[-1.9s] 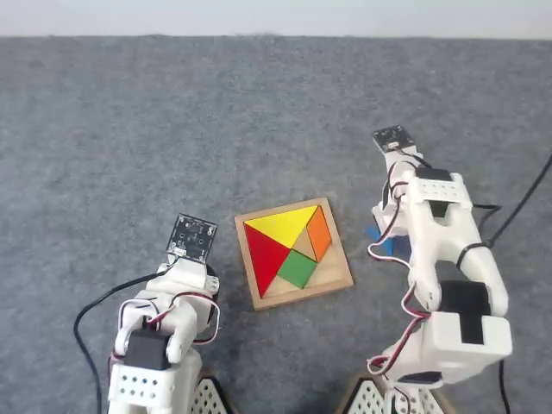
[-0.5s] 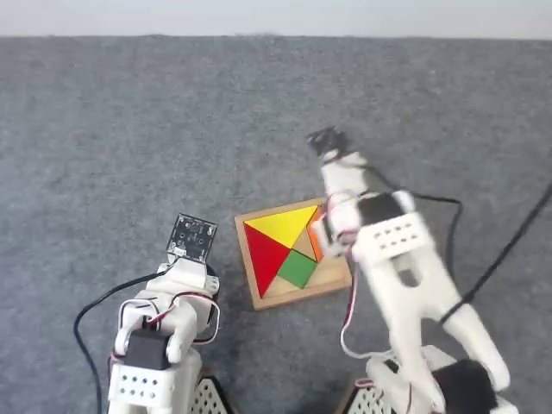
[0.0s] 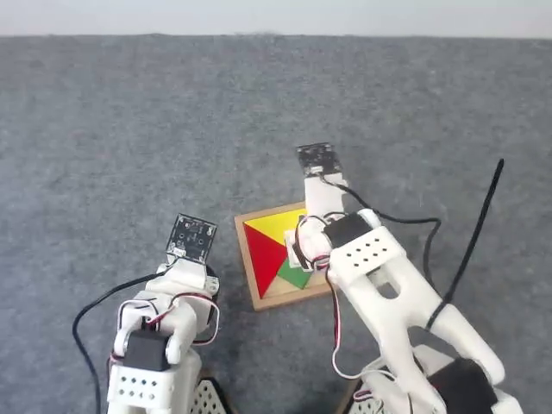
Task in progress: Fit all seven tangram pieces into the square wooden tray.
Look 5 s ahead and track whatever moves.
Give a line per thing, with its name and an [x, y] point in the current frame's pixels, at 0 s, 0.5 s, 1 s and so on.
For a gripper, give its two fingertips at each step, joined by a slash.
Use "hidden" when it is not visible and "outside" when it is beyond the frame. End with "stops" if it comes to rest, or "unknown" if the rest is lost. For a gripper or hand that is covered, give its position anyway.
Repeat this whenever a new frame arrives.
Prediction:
purple triangle piece: hidden hidden [308, 255] hidden [308, 254] [318, 257] [328, 257] [327, 260] [326, 266] [326, 270] [327, 272]
right gripper: [322, 248]/[340, 245] [321, 246]/[339, 250] [322, 239]/[343, 231] [301, 248]/[319, 236] [299, 247]/[314, 236] [314, 248]/[327, 240] [333, 243]/[345, 237] [343, 243]/[354, 238] [343, 253]/[354, 248] [345, 257]/[356, 251] [345, 258]/[357, 251]

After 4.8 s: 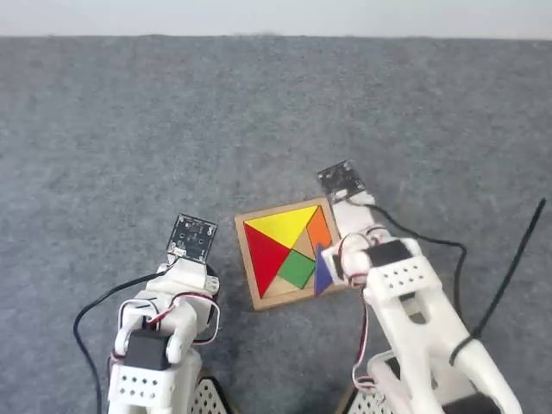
right gripper: [347, 257]/[358, 251] [344, 258]/[354, 252] [340, 260]/[351, 253] [337, 261]/[348, 254] [345, 276]/[355, 268] [349, 282]/[359, 274] [345, 276]/[355, 267] [343, 266]/[353, 258] [348, 252]/[358, 244] [351, 245]/[361, 238] [353, 247]/[364, 238]

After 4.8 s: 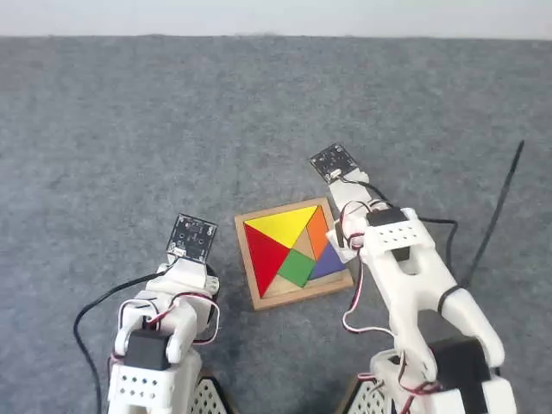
blue triangle piece: hidden hidden hidden hidden hidden hidden hidden hidden [354, 230] [313, 245] hidden
right gripper: [350, 247]/[361, 240] [358, 248]/[370, 236] [365, 248]/[379, 233] [373, 249]/[389, 229] [374, 248]/[389, 230] [375, 247]/[389, 230] [376, 245]/[389, 229] [372, 239]/[385, 224] [349, 234]/[359, 217] [310, 251]/[316, 232] [292, 270]/[293, 251]

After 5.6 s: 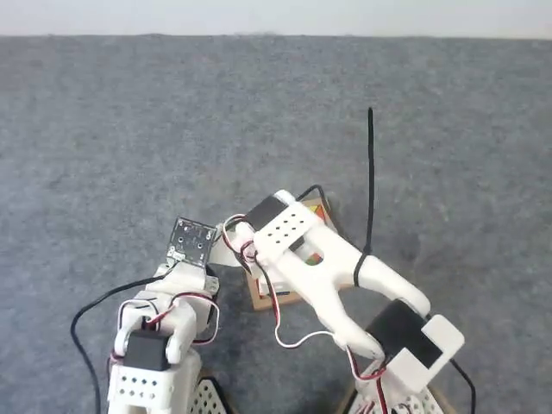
right gripper: [284, 292]/[280, 273] [287, 287]/[284, 269] [291, 282]/[288, 265] [292, 283]/[289, 266] [287, 292]/[284, 277] [286, 293]/[283, 279] [290, 290]/[287, 276] [313, 268]/[314, 255] [340, 257]/[344, 247] [368, 254]/[376, 247] [392, 253]/[402, 249]

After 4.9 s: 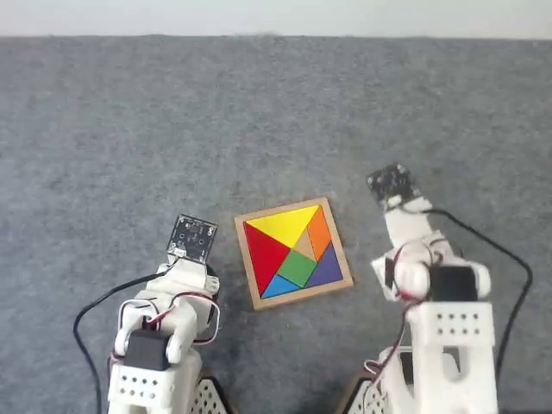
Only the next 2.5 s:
right gripper: [391, 251]/[401, 247] [396, 260]/[406, 256] [401, 268]/[410, 265] [401, 273]/[411, 270] stops

